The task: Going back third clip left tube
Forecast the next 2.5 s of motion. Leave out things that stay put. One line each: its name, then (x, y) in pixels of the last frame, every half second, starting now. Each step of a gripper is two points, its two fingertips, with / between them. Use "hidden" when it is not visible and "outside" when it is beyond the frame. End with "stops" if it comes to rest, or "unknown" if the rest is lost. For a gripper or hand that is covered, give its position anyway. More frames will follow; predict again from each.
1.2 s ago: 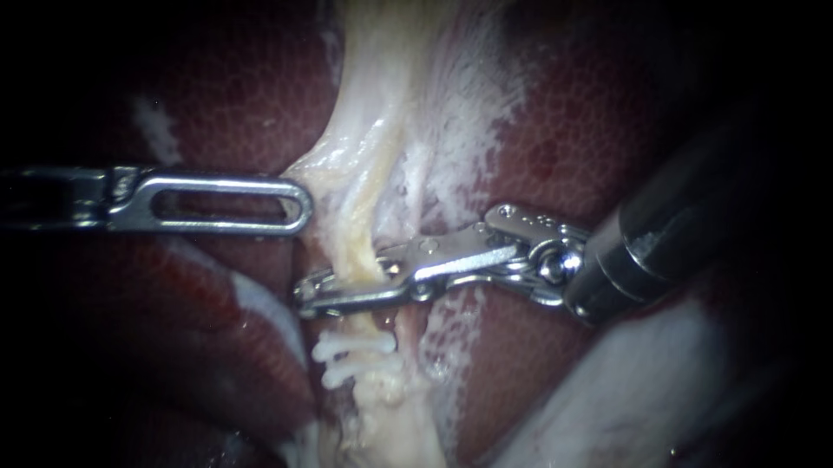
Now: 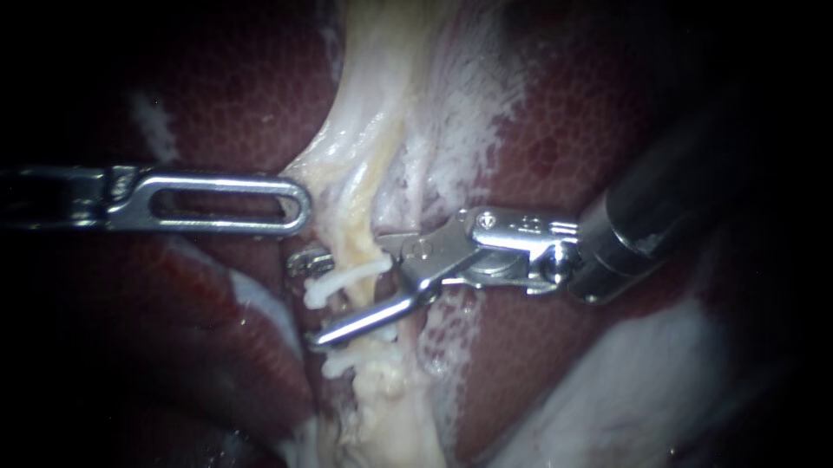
white surgical clip: (348, 278) (348, 280) (349, 283) (350, 283) (358, 283) (379, 283)
pale yellowish duct tissue: (357, 229) (356, 230) (355, 231) (355, 231) (364, 231) (385, 231)
left gripper: (311, 205)/(306, 200) (310, 205)/(304, 200) (306, 205)/(301, 200) (308, 204)/(303, 199) (321, 206)/(315, 201) (351, 213)/(345, 208)
right gripper: (289, 263)/(311, 343) (345, 247)/(364, 329) (448, 217)/(466, 302) (506, 199)/(526, 289) (512, 199)/(530, 289) (509, 203)/(528, 295)

